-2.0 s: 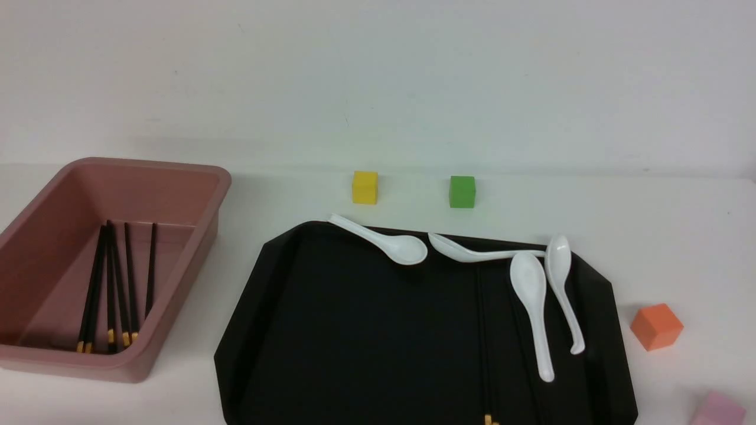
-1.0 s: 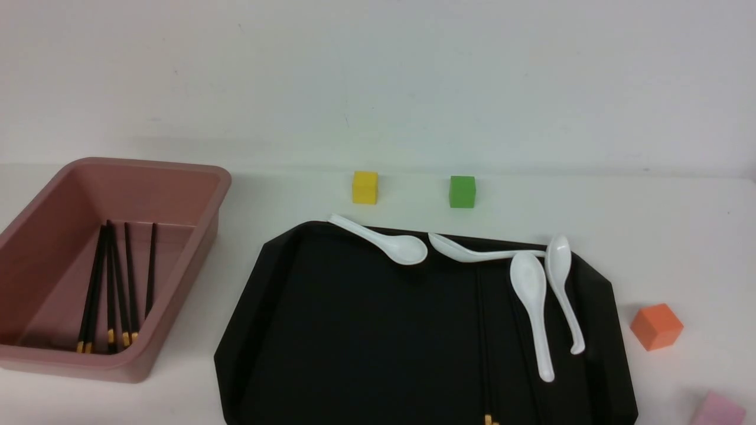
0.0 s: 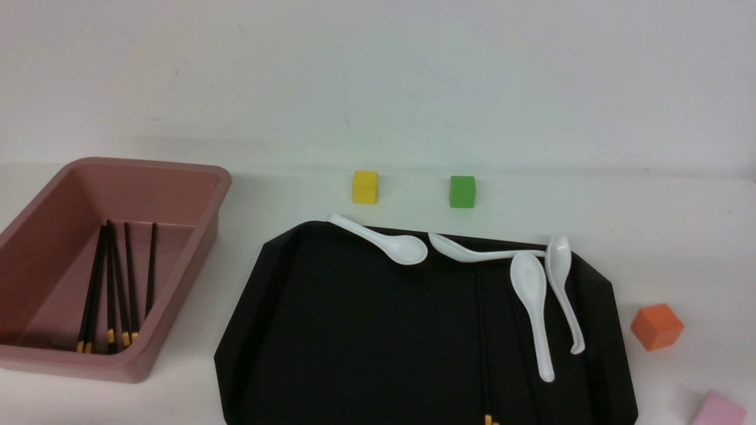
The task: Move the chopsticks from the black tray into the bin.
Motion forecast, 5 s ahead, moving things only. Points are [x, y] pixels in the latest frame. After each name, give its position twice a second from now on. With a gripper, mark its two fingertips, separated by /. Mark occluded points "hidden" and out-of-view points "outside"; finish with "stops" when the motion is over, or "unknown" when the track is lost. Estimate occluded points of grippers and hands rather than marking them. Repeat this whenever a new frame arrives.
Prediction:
black chopsticks with gold bands: [486, 347] [486, 347] [486, 347] [484, 332] [482, 307] [480, 282] [206, 179] [129, 222] [119, 289] stops
robot's right gripper: outside [569, 403]/[571, 403] [492, 374]/[512, 374] [474, 390]/[508, 390] [488, 395]/[502, 394] [504, 338]/[520, 338] [193, 196]/[210, 196] [104, 255]/[119, 255] [106, 277]/[134, 273] [316, 152]/[316, 152] [655, 25]/[656, 25]

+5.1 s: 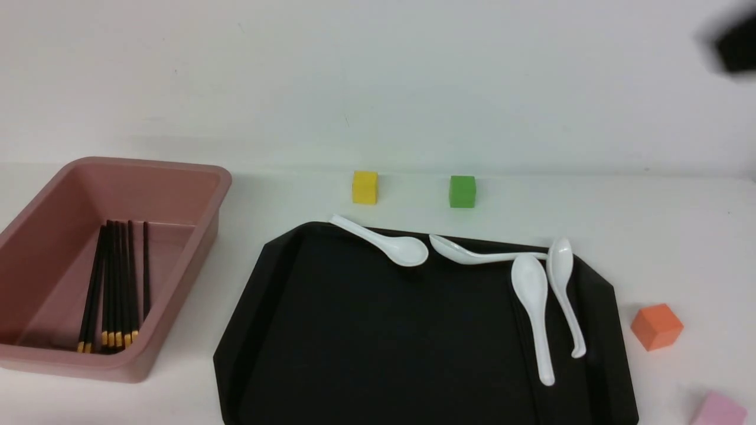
robot's right gripper: [748, 57]/[749, 57] outside outside outside outside outside outside stops

